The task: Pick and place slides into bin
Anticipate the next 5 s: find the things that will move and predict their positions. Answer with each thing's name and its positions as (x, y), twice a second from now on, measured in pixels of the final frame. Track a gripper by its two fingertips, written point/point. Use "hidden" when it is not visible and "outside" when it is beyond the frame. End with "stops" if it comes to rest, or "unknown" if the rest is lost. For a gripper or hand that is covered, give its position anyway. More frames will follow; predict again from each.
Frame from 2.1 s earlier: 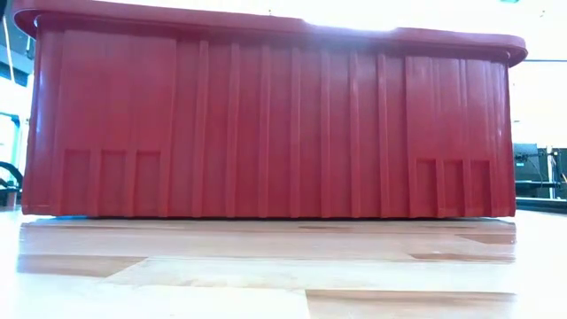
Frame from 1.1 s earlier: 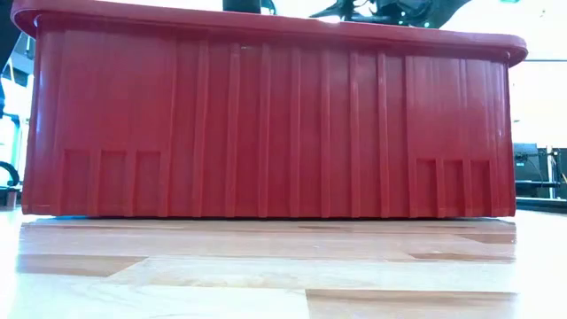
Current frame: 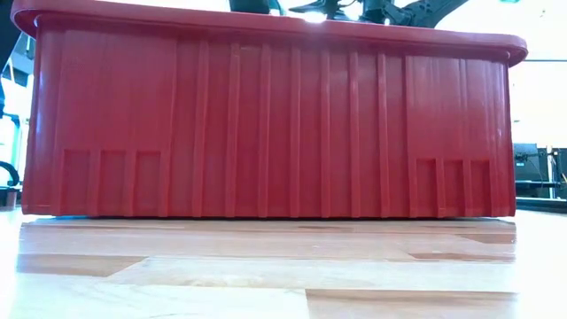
left gripper: (235, 120)/(279, 120) (241, 120)/(279, 120) (248, 120)/(279, 120) (248, 120)/(279, 120) outside outside outside outside outside outside outside
right gripper: (346, 124)/(385, 124) (350, 124)/(381, 124) (354, 124)/(377, 124) (357, 122)/(378, 122) (363, 115)/(381, 115) outside outside outside outside outside outside

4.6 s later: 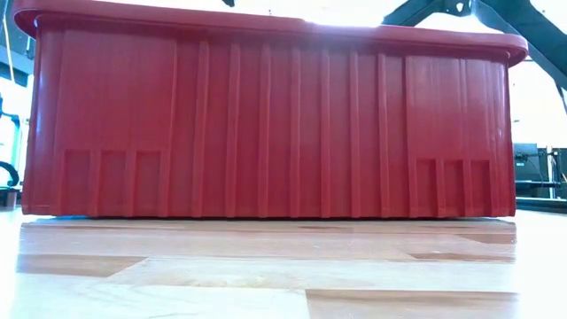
right gripper: outside outside outside outside outside outside outside (323, 58)/(350, 58) (342, 38)/(369, 41) (360, 16)/(388, 23) (352, 9)/(387, 12)

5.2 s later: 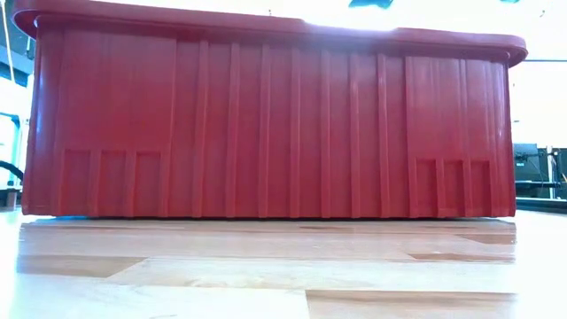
right gripper: (349, 6)/(386, 7) (350, 7)/(387, 7) (351, 7)/(388, 7) (350, 7)/(388, 7) (349, 5)/(388, 7) (349, 3)/(388, 7) (363, 4)/(381, 7) (365, 2)/(381, 7) (346, 1)/(378, 7) stops

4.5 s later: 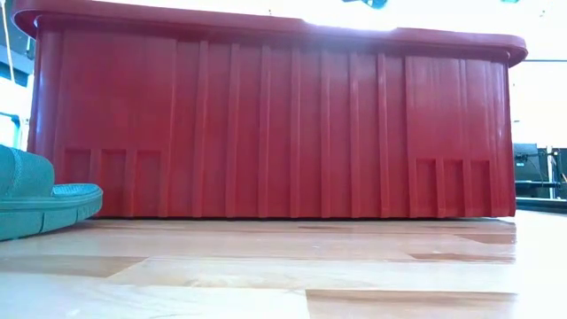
green slide sandal: (31, 196) (31, 196) (33, 197) (25, 204) (20, 80) hidden hidden hidden hidden hidden hidden
right gripper: (344, 1)/(378, 7) (345, 1)/(378, 7) (345, 1)/(379, 8) (346, 2)/(379, 8) (346, 2)/(379, 8) (372, 6)/(391, 11) (363, 9)/(378, 15) (354, 11)/(365, 20) (346, 27)/(361, 34) (339, 51)/(362, 55) (332, 75)/(363, 75)

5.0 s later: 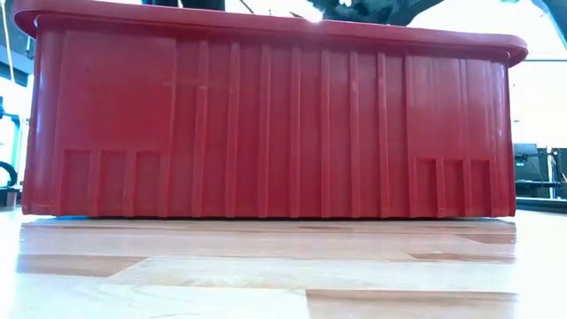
left gripper: (195, 89)/(217, 89) (182, 97)/(204, 97) (177, 106)/(199, 106) (171, 108)/(205, 108) (165, 110)/(211, 110) (164, 100)/(216, 100) (175, 73)/(228, 73) outside outside outside outside
right gripper: (332, 75)/(363, 75) (328, 66)/(354, 66) (346, 71)/(372, 71) (346, 71)/(373, 71) (347, 71)/(374, 71) (347, 71)/(374, 71) (349, 71)/(376, 71) outside outside outside outside

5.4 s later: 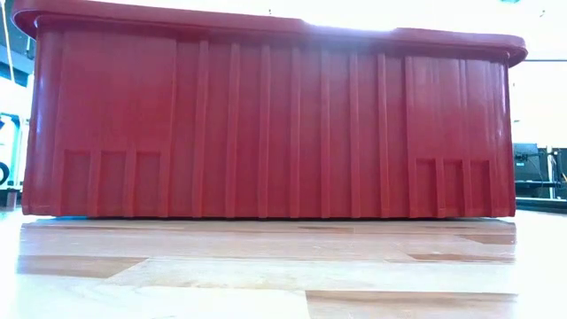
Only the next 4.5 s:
right gripper: outside outside outside (472, 10)/(523, 0) (477, 16)/(533, 2) (484, 24)/(548, 4) (490, 25)/(549, 11) (460, 9)/(483, 39) (459, 40)/(473, 62) (464, 54)/(478, 70)

